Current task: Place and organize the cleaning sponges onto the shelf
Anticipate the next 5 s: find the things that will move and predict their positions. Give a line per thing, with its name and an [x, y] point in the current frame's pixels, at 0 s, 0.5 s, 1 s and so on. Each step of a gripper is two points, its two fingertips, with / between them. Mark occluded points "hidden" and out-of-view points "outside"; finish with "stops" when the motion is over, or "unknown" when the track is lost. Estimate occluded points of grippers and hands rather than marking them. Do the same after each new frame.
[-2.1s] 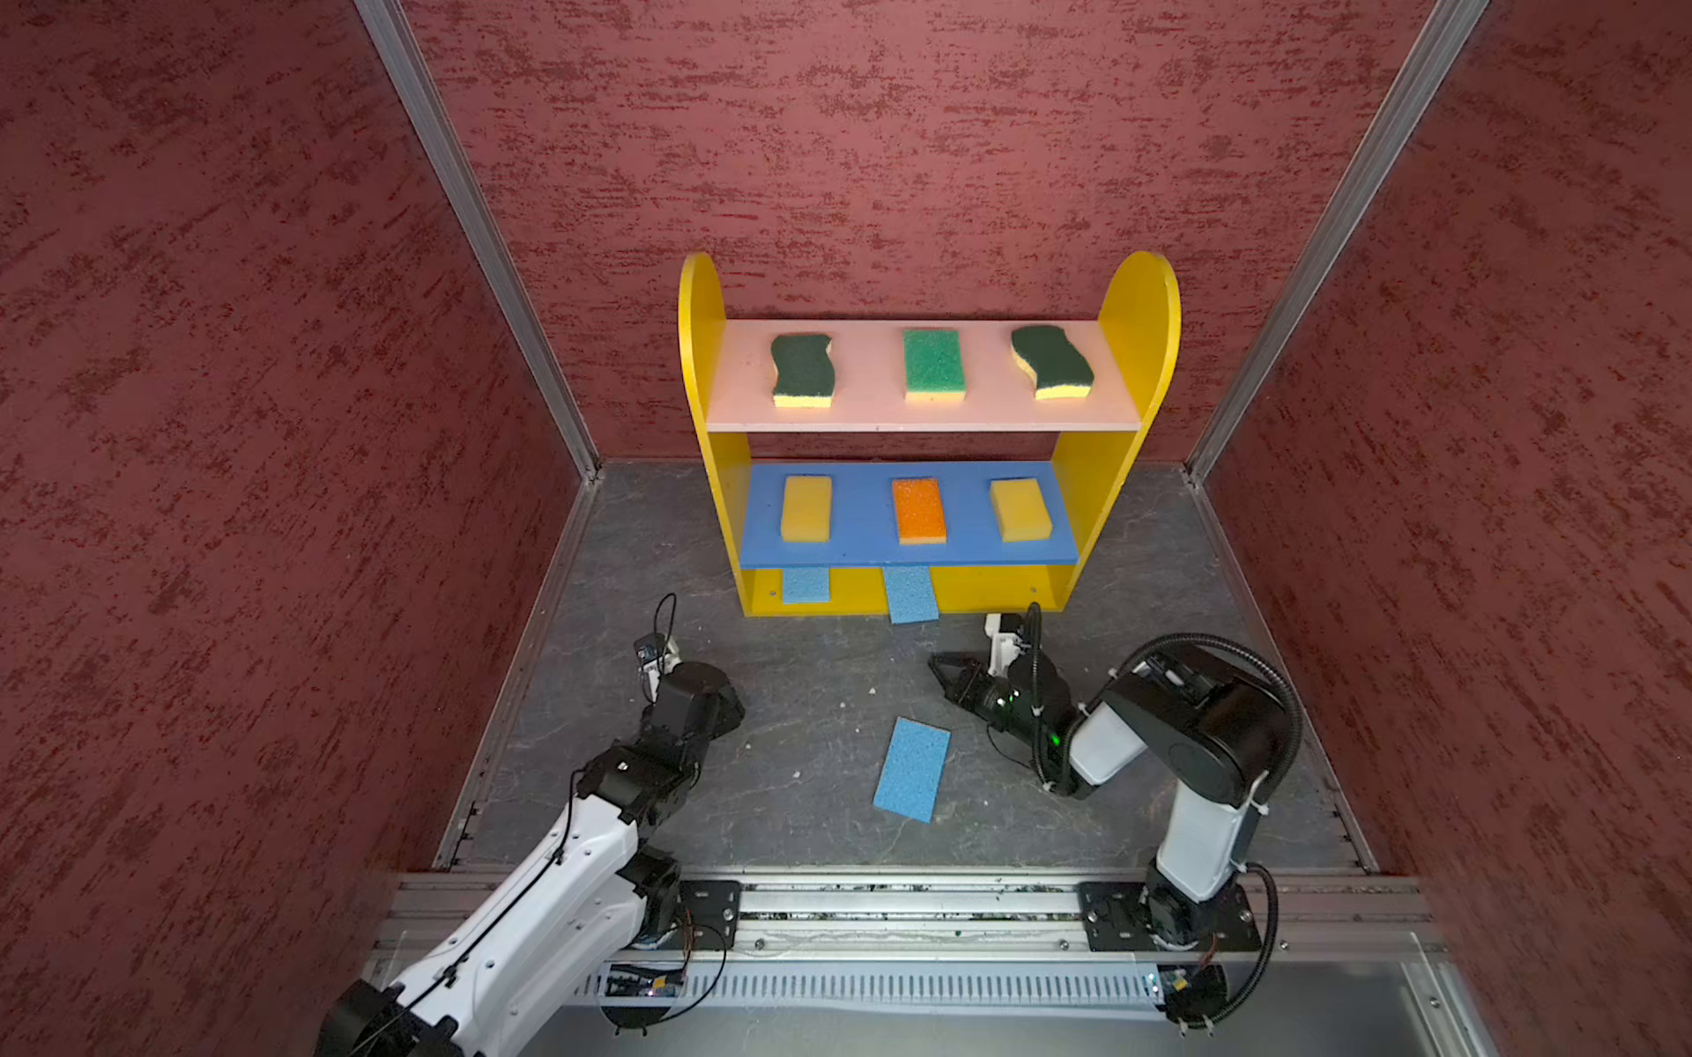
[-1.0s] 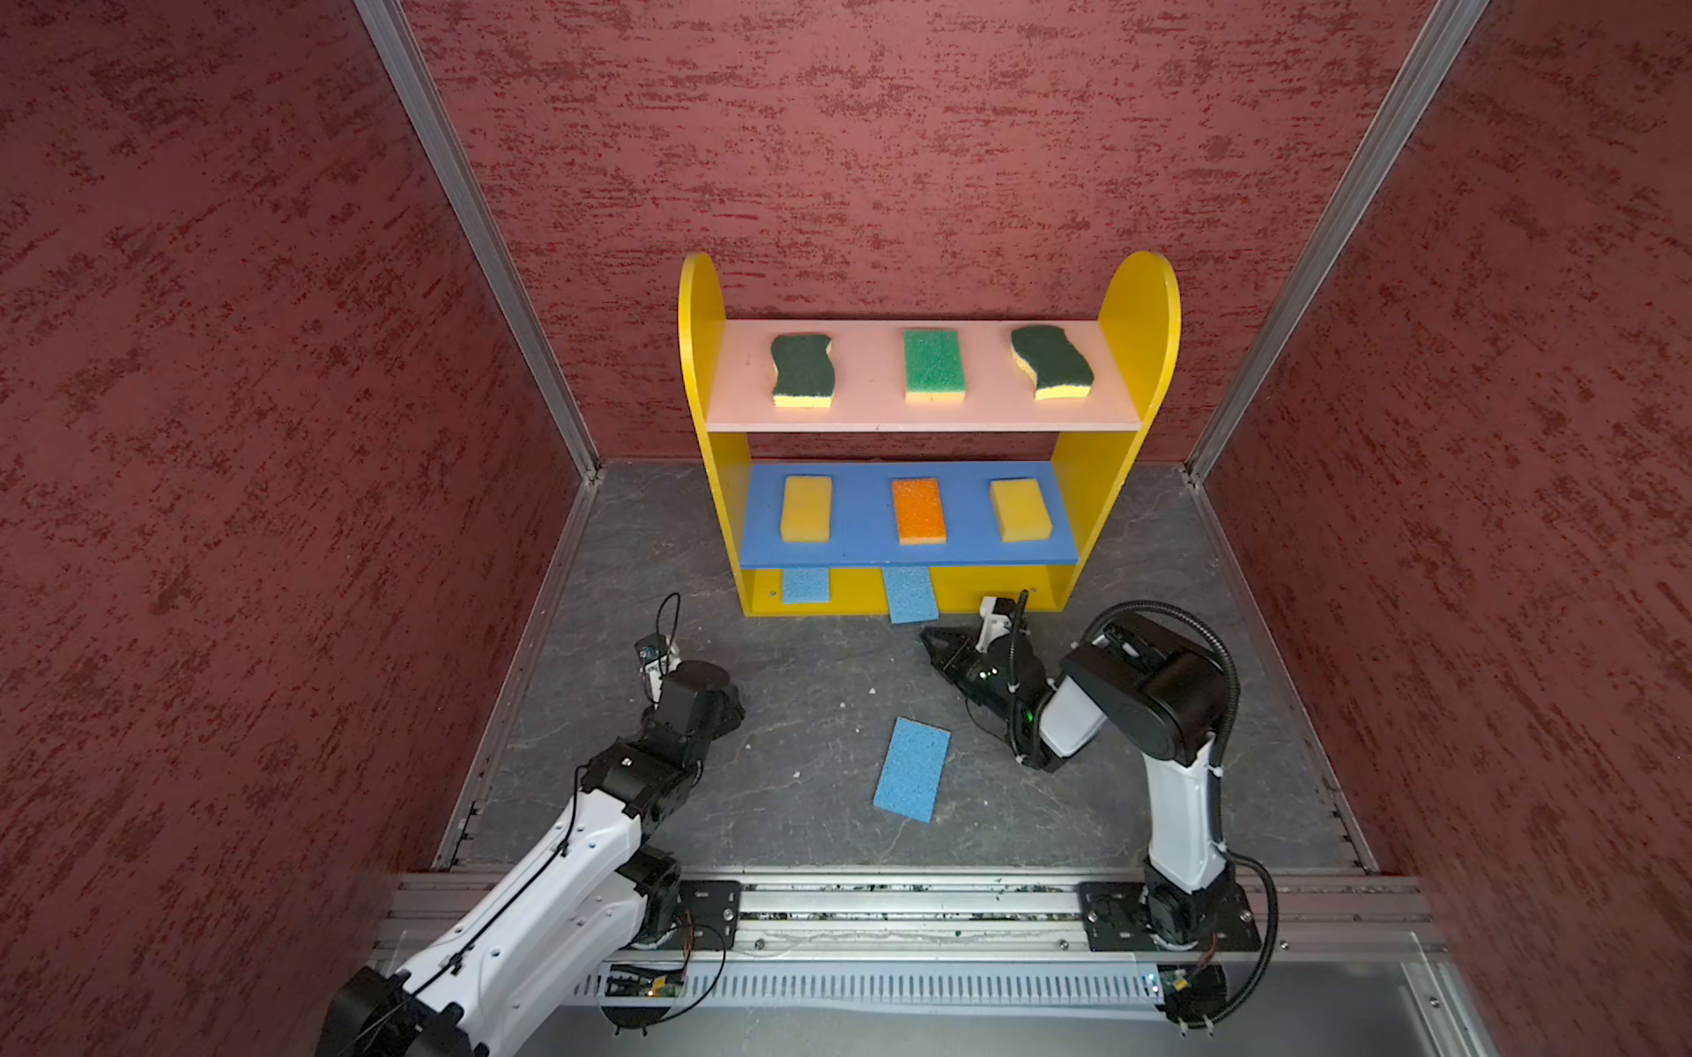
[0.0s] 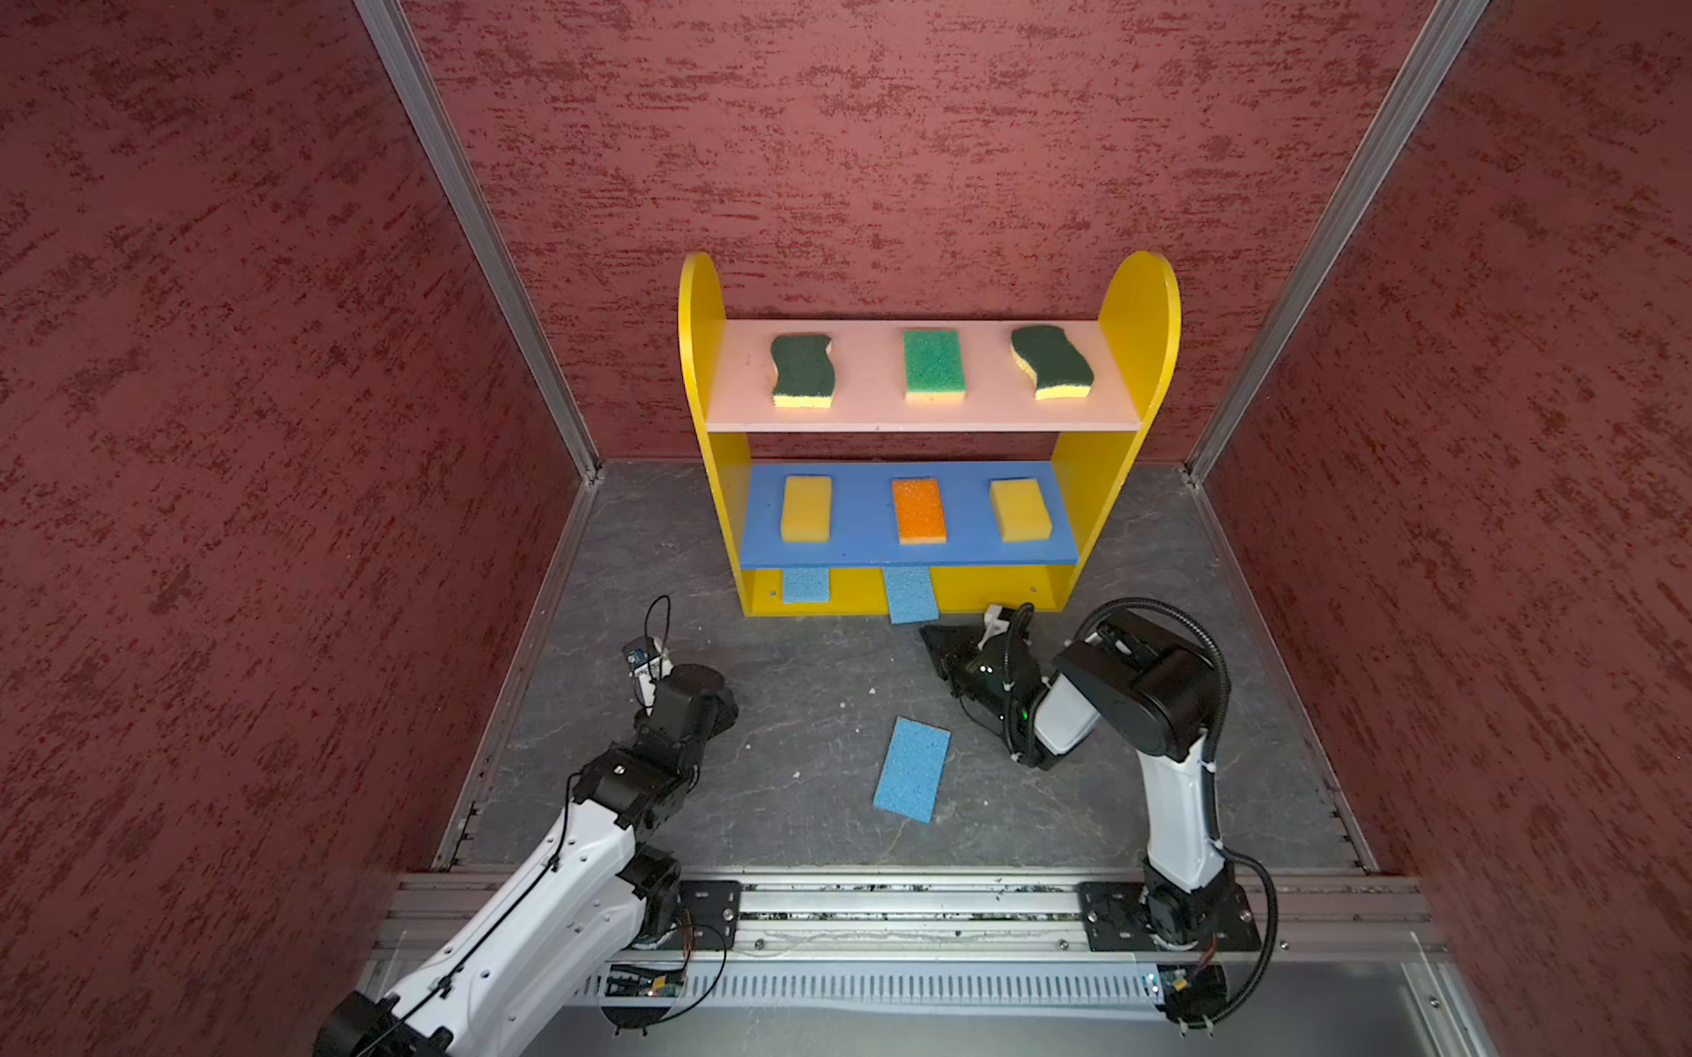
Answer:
robot's right gripper: [925, 628]/[925, 628] [920, 623]/[920, 623] [917, 616]/[917, 616] [911, 611]/[911, 612] [909, 607]/[909, 608] [906, 604]/[906, 604] stops

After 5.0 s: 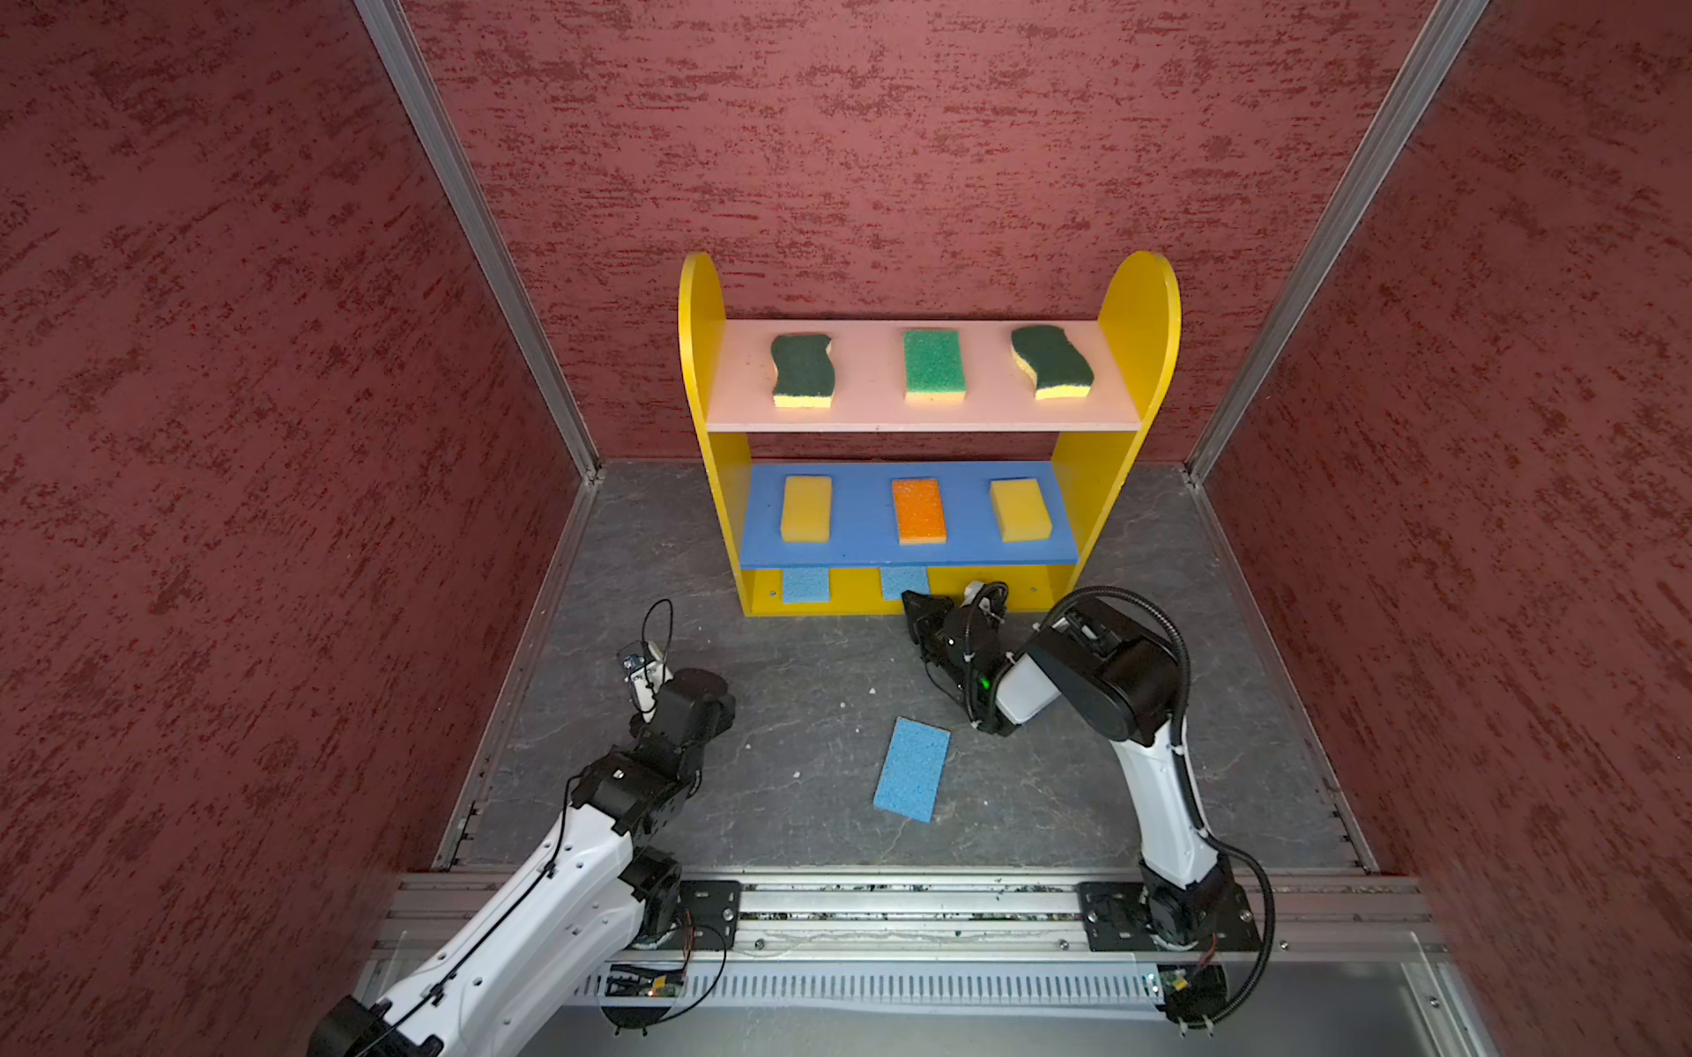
robot's right gripper: [909, 592]/[909, 592] [911, 600]/[911, 601] [922, 630]/[924, 634] [939, 618]/[956, 630] [960, 647]/[1001, 659] [939, 669]/[991, 687] [915, 720]/[979, 737] [889, 771]/[955, 783] [879, 786]/[943, 797] stops

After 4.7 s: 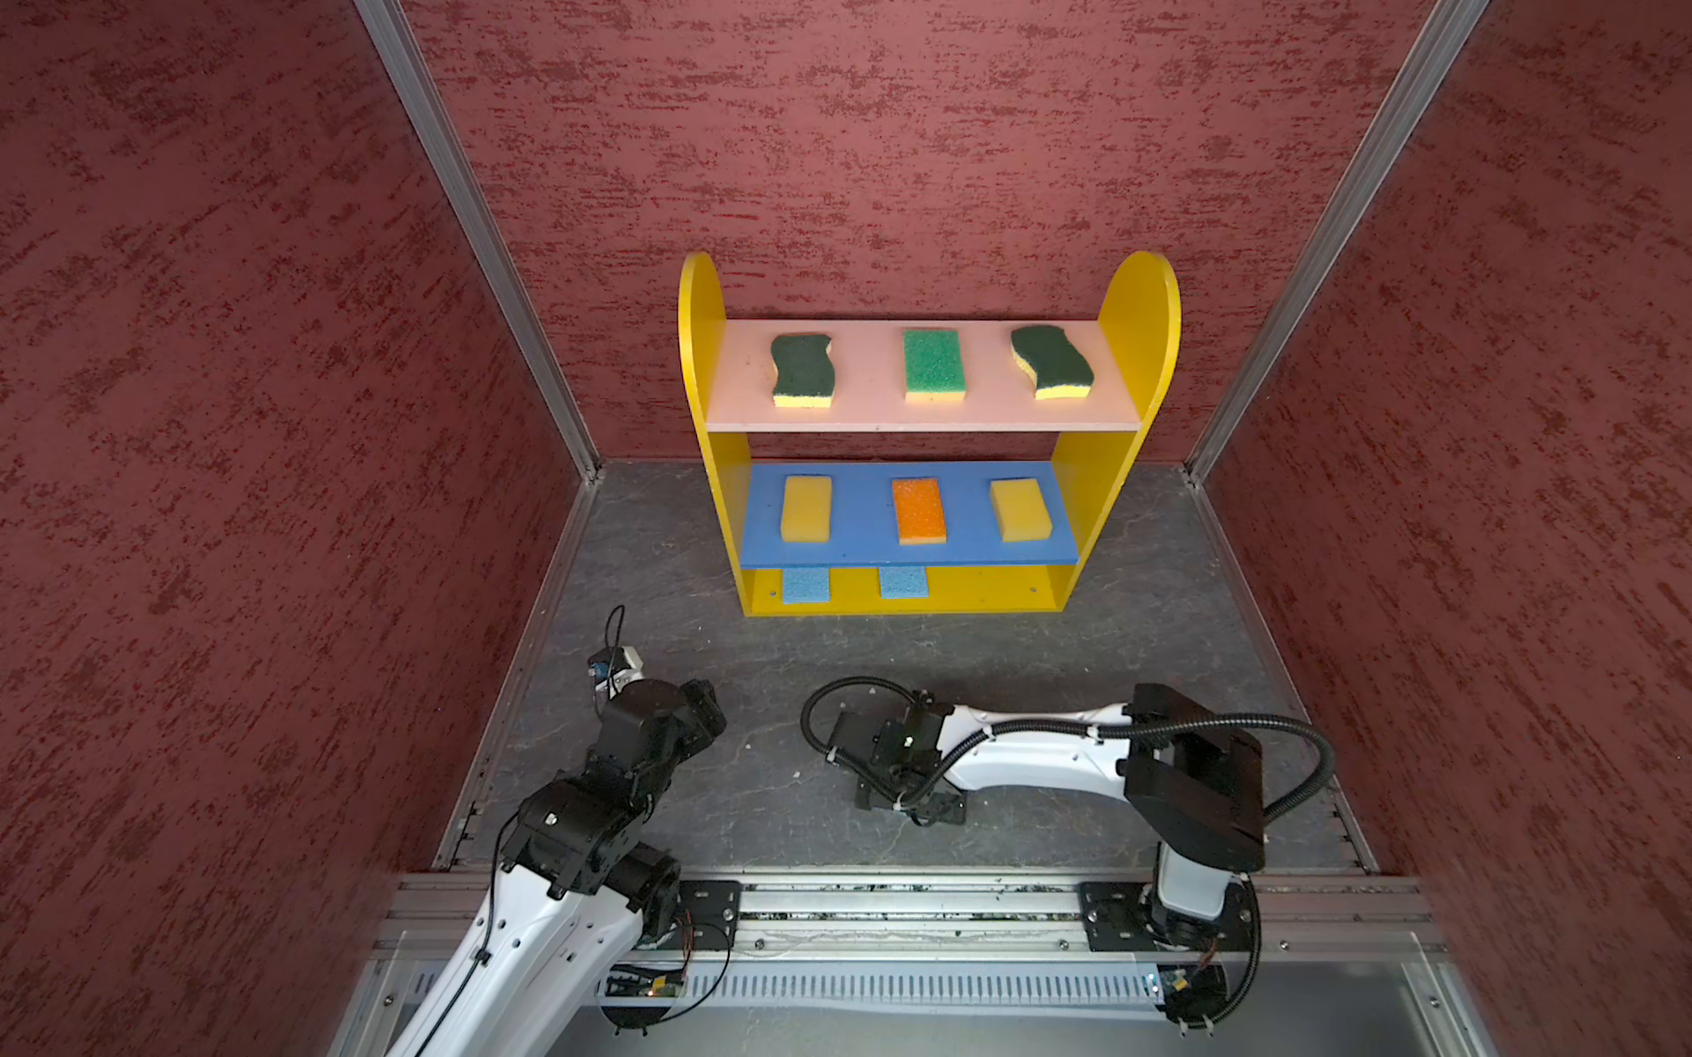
blue sponge: hidden hidden hidden [1003, 713] [1017, 673] [1008, 642] [1003, 617] [1005, 600] stops
robot's right gripper: [877, 792]/[939, 802] [899, 799]/[945, 804] [950, 802]/[997, 804] [976, 751]/[1021, 749] [989, 711]/[1036, 708] [974, 685]/[1018, 680] [977, 658]/[1019, 652] [991, 635]/[1033, 632] [992, 627]/[1033, 623] [989, 619]/[1030, 614] [989, 613]/[1031, 608]

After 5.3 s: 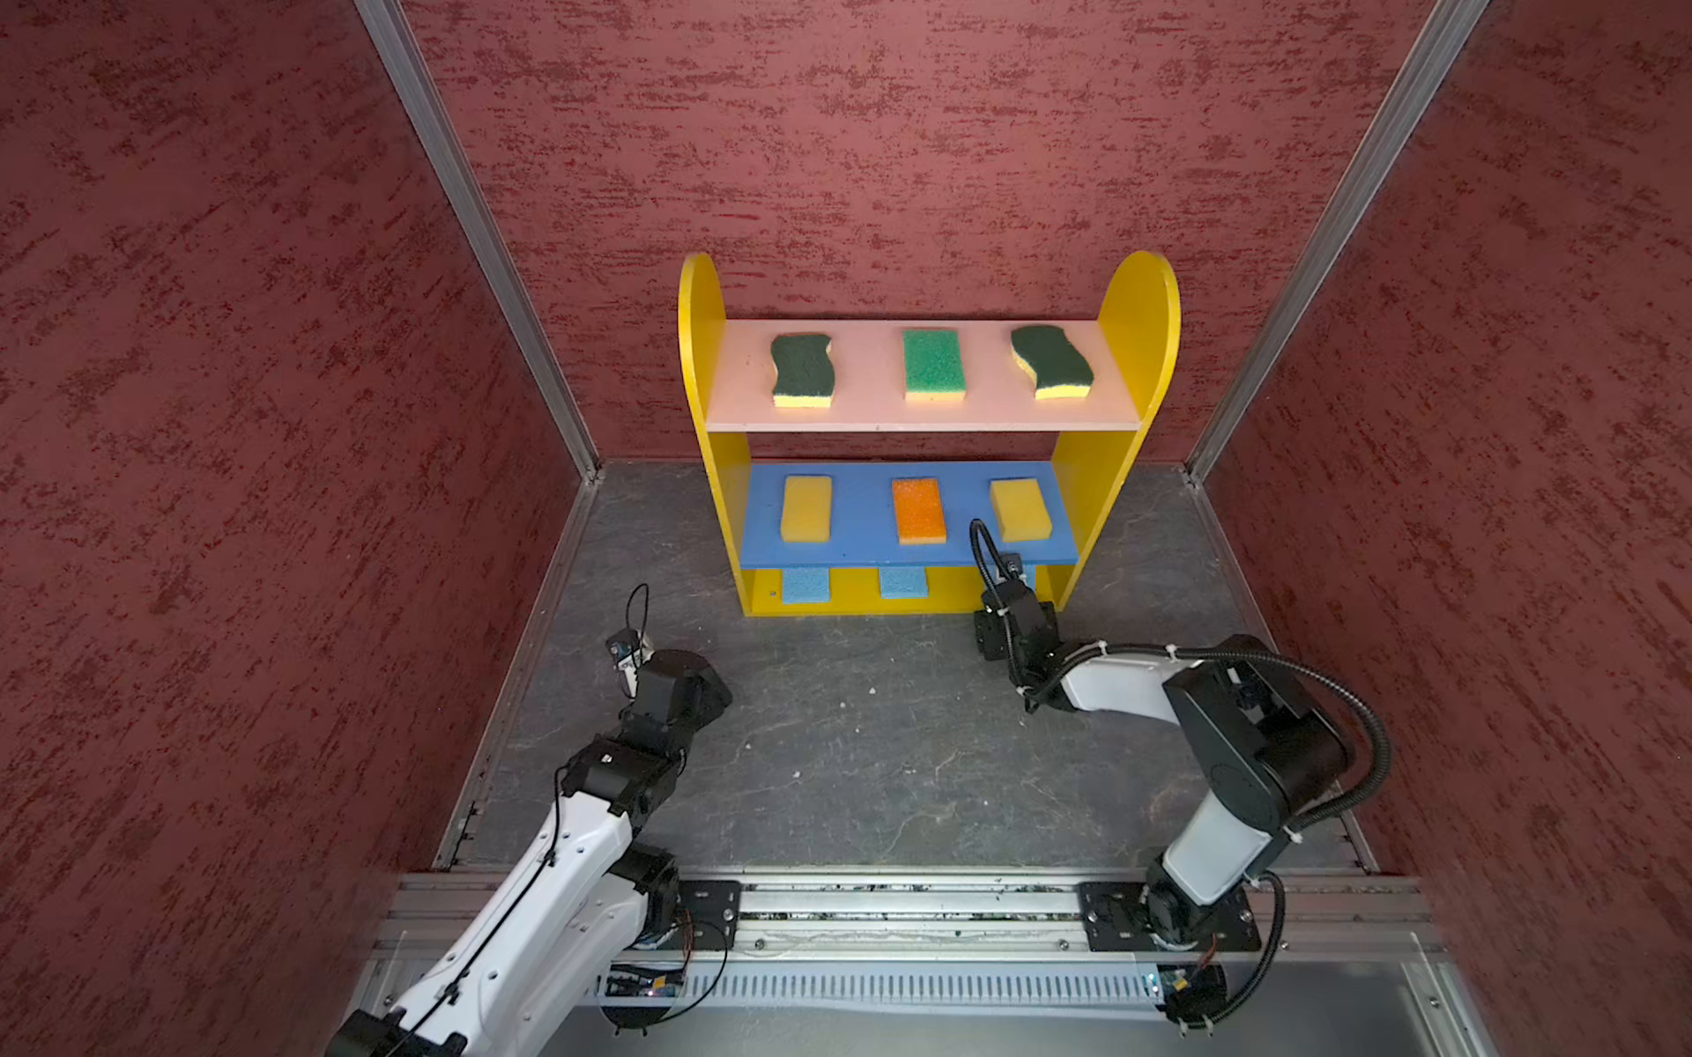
robot's right gripper: [990, 614]/[1033, 609] [987, 612]/[1030, 606] [984, 612]/[1032, 606] [988, 599]/[1038, 595] [989, 604]/[1039, 603] [1010, 646]/[1027, 650] [1017, 666]/[1018, 666] [1017, 664]/[1017, 664] [1019, 656]/[1019, 656] stops

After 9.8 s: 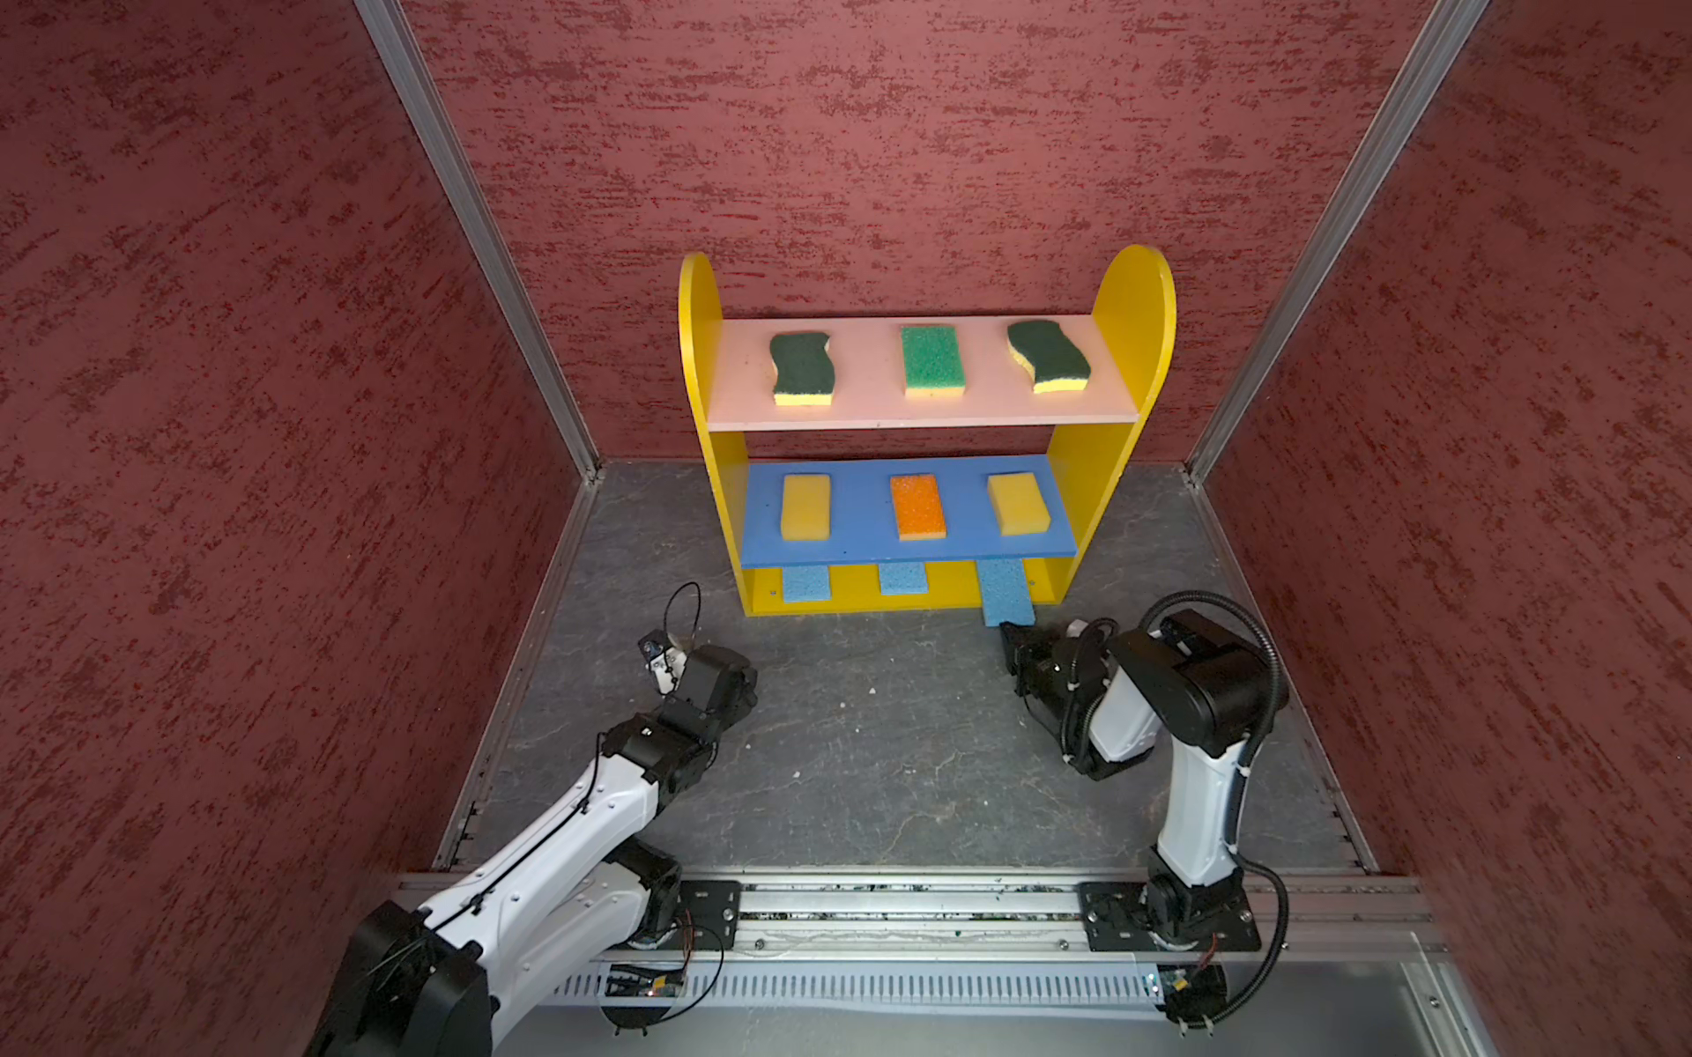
robot's left gripper: [690, 705]/[734, 676] [703, 707]/[746, 680] [707, 707]/[750, 680] [717, 707]/[759, 682] [723, 704]/[765, 679] [731, 709]/[772, 684] [738, 710]/[778, 686] [741, 706]/[781, 682] [743, 708]/[783, 684] [735, 709]/[776, 685] [709, 699]/[754, 675]
robot's right gripper: [1008, 623]/[1008, 623] [1008, 618]/[1008, 618] [1006, 611]/[1006, 611] [1005, 605]/[1005, 605] [1004, 600]/[1004, 600] [1004, 597]/[1004, 597] [1004, 591]/[1004, 591] [1004, 591]/[1004, 591] [1007, 601]/[1007, 608] [1013, 624]/[1016, 635] [1055, 610]/[1069, 626]

